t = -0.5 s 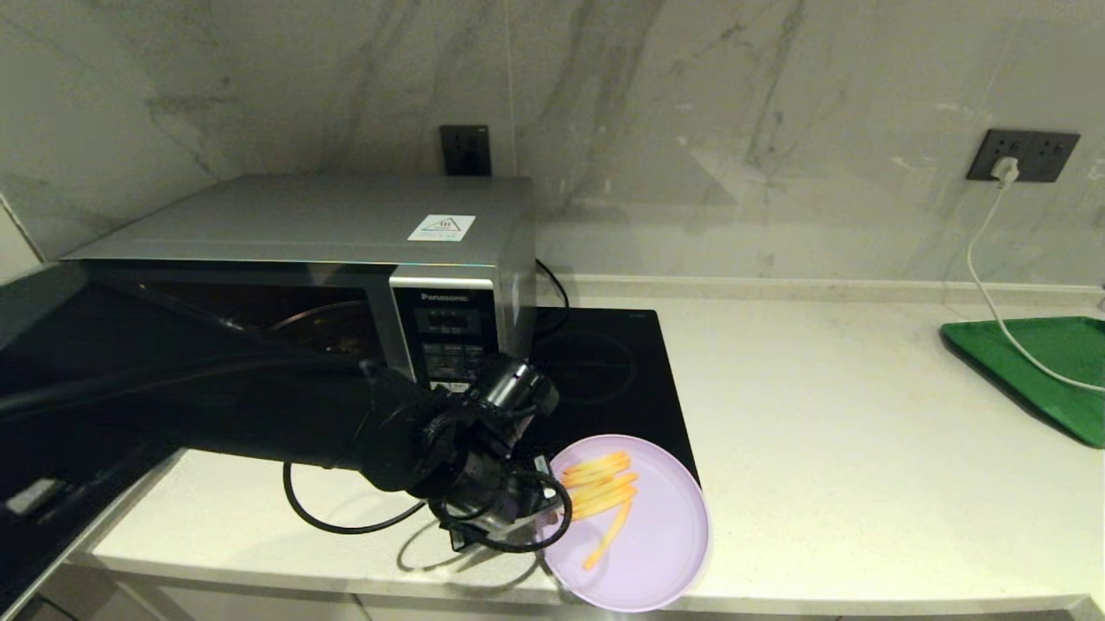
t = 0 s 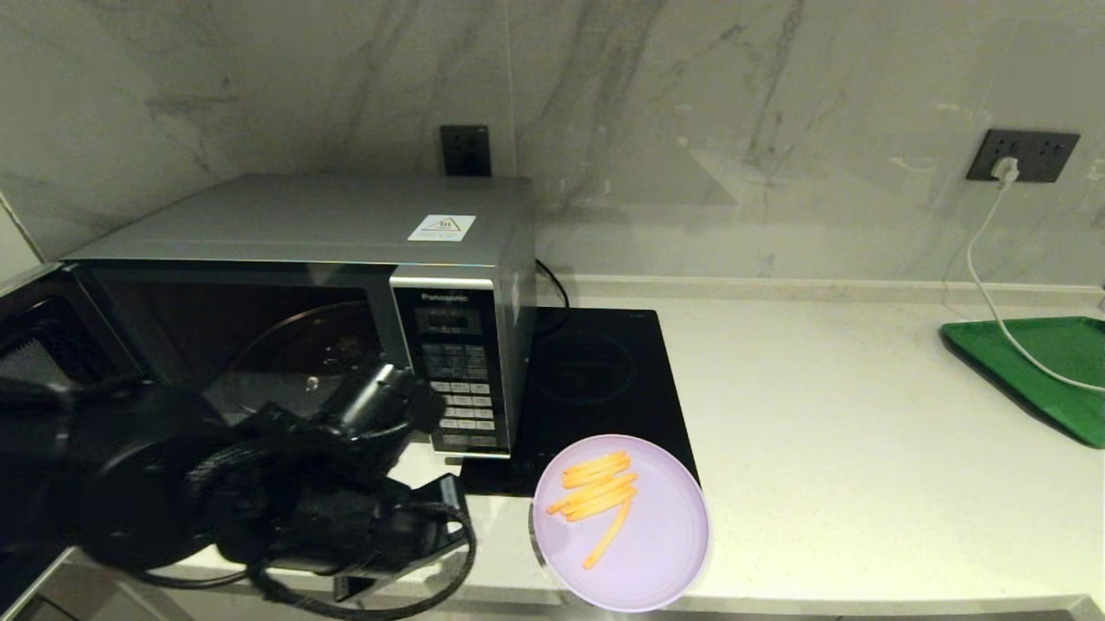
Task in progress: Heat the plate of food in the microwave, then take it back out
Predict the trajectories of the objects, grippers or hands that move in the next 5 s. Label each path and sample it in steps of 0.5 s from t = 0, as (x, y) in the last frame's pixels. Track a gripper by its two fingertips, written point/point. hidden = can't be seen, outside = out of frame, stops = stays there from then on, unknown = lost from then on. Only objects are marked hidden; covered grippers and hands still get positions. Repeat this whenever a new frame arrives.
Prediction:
microwave door: (17, 419) (17, 419) (17, 419) (17, 419) (17, 419) (22, 426) (42, 442) (139, 445) (245, 374) stops
robot's left gripper: (432, 543)/(473, 523) (126, 487)/(130, 485) outside outside outside outside outside (12, 461)/(15, 460) (166, 439)/(170, 438) (289, 371)/(292, 371) (353, 361)/(356, 360)

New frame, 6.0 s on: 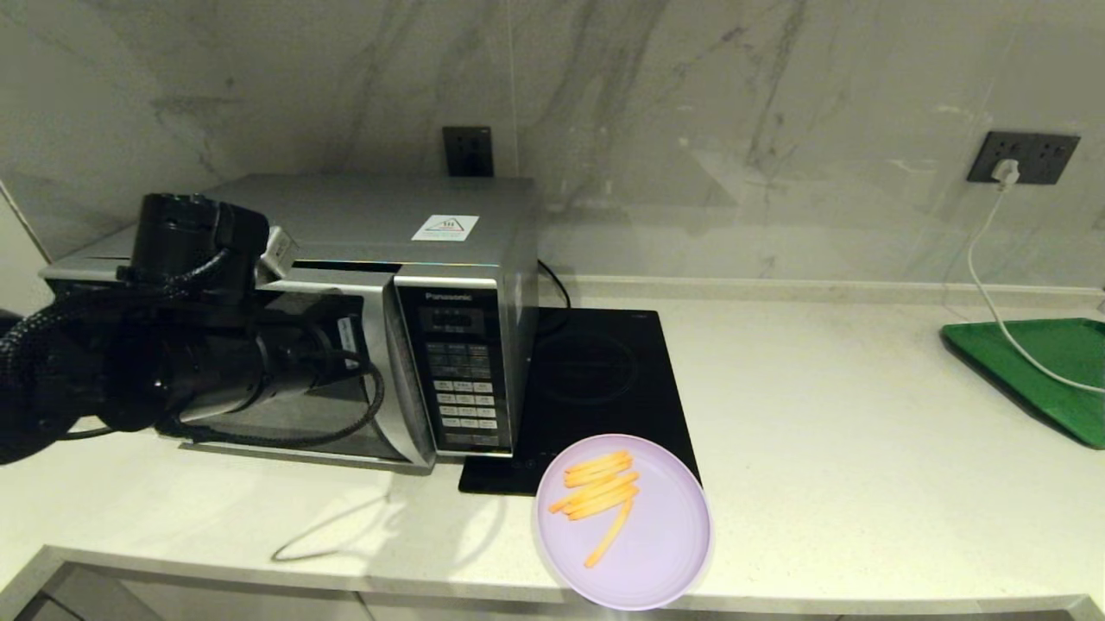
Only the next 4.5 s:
robot's left gripper: (371, 341)/(373, 341) (385, 331)/(388, 330) (346, 387)/(349, 387) (130, 433)/(134, 434) outside outside outside stops

